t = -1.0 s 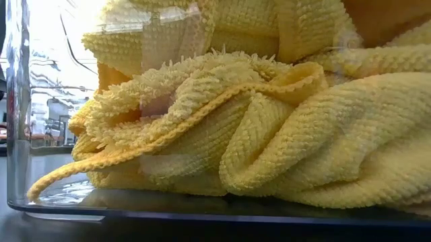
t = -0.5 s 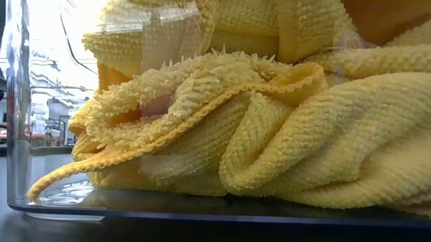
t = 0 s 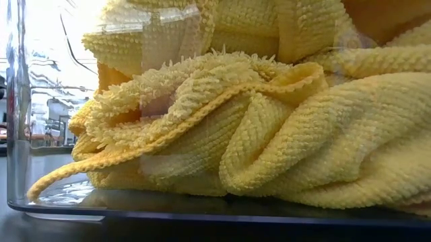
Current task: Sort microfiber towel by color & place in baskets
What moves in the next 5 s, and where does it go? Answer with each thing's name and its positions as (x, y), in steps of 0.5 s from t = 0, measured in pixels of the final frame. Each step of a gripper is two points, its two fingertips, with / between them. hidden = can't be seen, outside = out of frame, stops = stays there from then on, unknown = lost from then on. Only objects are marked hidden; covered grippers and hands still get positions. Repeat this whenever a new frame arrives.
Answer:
robot's left gripper: outside outside outside (92, 12)/outside (109, 60)/(116, 35) (122, 83)/(130, 59) (118, 115)/(126, 95) (118, 126)/(126, 107) (119, 125)/(125, 112) stops
robot's right gripper: (372, 144)/(371, 145) (350, 76)/(350, 86) outside/(357, 2) outside (413, 1)/(397, 27) (367, 25)/(357, 47) (340, 75)/(337, 96) (335, 77)/(333, 96) stops

